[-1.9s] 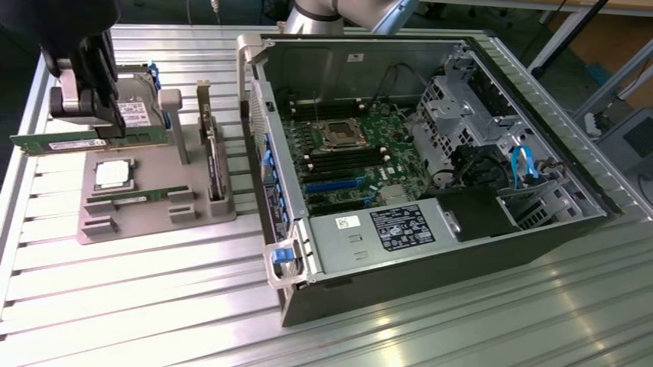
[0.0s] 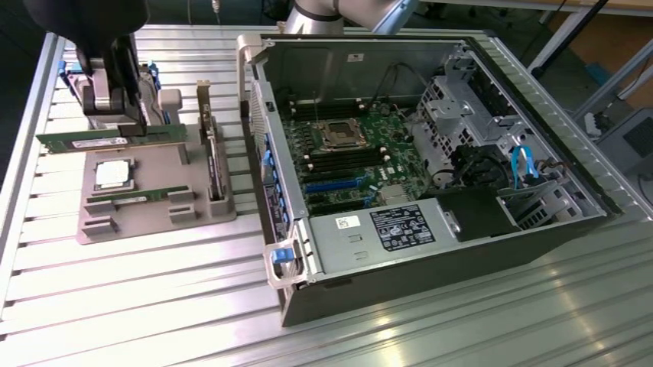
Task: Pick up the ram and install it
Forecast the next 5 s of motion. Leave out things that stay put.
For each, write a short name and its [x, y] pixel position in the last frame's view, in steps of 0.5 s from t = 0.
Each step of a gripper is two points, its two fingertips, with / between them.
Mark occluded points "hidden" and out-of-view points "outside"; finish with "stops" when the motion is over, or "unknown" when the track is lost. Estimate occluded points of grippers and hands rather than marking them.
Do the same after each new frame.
green RAM stick: [112, 138] [122, 137] [133, 137] [143, 136] [155, 136] [167, 135] [179, 135] [188, 134] [196, 133] [204, 133] [214, 131]
black robot gripper: [133, 135]/[134, 131] [142, 134]/[144, 130] [152, 134]/[153, 130] [163, 133]/[164, 129] [175, 132]/[176, 128] [187, 131]/[188, 127] [199, 131]/[200, 126] [208, 130]/[209, 126] [215, 129]/[216, 125] [223, 128]/[225, 124] [234, 128]/[235, 124]

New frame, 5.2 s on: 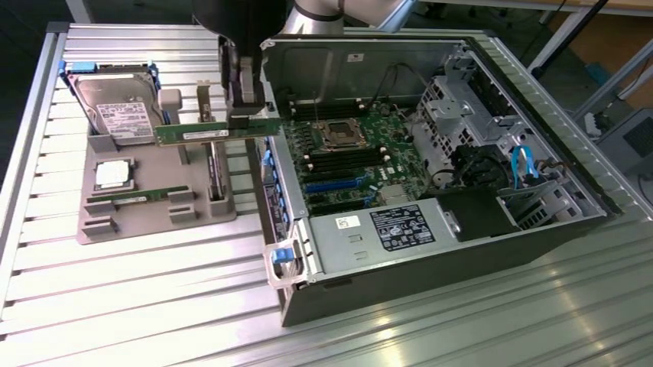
green RAM stick: [218, 131] [229, 130] [237, 129] [244, 129] [254, 128] [262, 128] [272, 127] [282, 126] [292, 126] [302, 125] [313, 125]
black robot gripper: [239, 127]/[240, 123] [248, 127]/[249, 123] [256, 126]/[257, 122] [264, 126]/[265, 122] [272, 125]/[273, 121] [281, 125]/[282, 120] [291, 124]/[292, 120] [300, 123]/[302, 119] [310, 123]/[311, 119] [320, 122]/[321, 118] [331, 121]/[332, 117]

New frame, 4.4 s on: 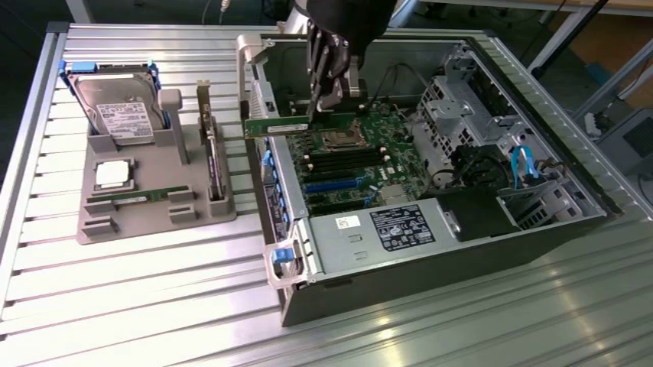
green RAM stick: [300, 125] [311, 125] [321, 124] [332, 123] [343, 122] [350, 122] [357, 121] [361, 121] [365, 121] [370, 120] [371, 122]
black robot gripper: [318, 122]/[319, 118] [329, 122]/[330, 118] [339, 121]/[340, 117] [350, 120]/[350, 116] [360, 119]/[360, 115] [367, 119]/[367, 115] [373, 118]/[373, 114] [378, 118]/[378, 114] [382, 118]/[382, 114] [387, 117]/[387, 113] [388, 118]/[388, 114]

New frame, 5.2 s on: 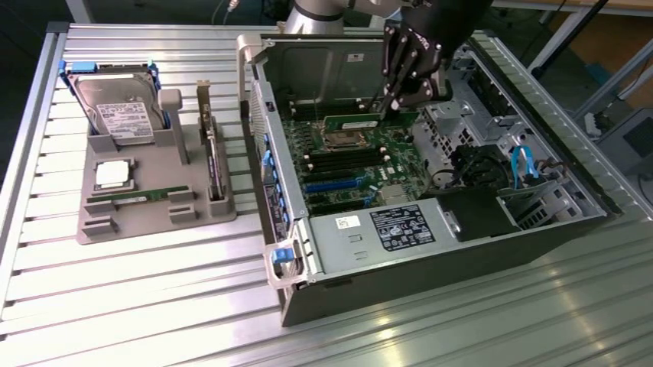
green RAM stick: [371, 122] [371, 125] [370, 125] [369, 125] [368, 122] [366, 119] [365, 117] [364, 115] [363, 112] stops
black robot gripper: [388, 119]/[388, 115] [386, 121]/[386, 117] [386, 122]/[386, 118] [386, 122]/[386, 118] [384, 119]/[384, 115] [383, 116]/[383, 112] [381, 114]/[381, 110] [379, 112]/[379, 108] [378, 109]/[378, 105] stops

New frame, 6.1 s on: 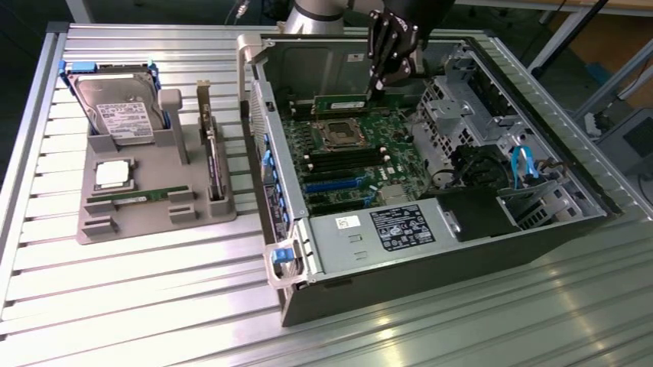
green RAM stick: [358, 103] [369, 103] [374, 103] [375, 103] [375, 103] [375, 104] [374, 106] [373, 109] [371, 115] [369, 119] [367, 123]
black robot gripper: [373, 100]/[373, 96] [384, 99]/[384, 95] [389, 99]/[389, 95] [391, 99]/[391, 95] [391, 99]/[391, 95] [390, 99]/[390, 95] [389, 102]/[389, 98] [388, 105]/[388, 101] [385, 112]/[385, 108] [383, 116]/[383, 112] [381, 121]/[381, 117]

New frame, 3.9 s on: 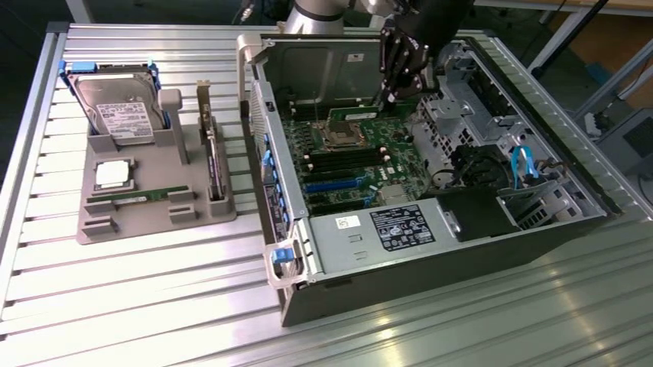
green RAM stick: [371, 114] [369, 118] [367, 122] [365, 126] [364, 130] [363, 134] [361, 137] [360, 140] [358, 144] [357, 147] [355, 151]
black robot gripper: [386, 111]/[386, 107] [383, 115]/[383, 111] [381, 120]/[381, 116] [380, 124]/[380, 120] [377, 128]/[377, 124] [376, 131]/[376, 127] [374, 134]/[374, 130] [373, 138]/[373, 134] [371, 142]/[371, 137] [370, 145]/[370, 141] [368, 148]/[368, 144]

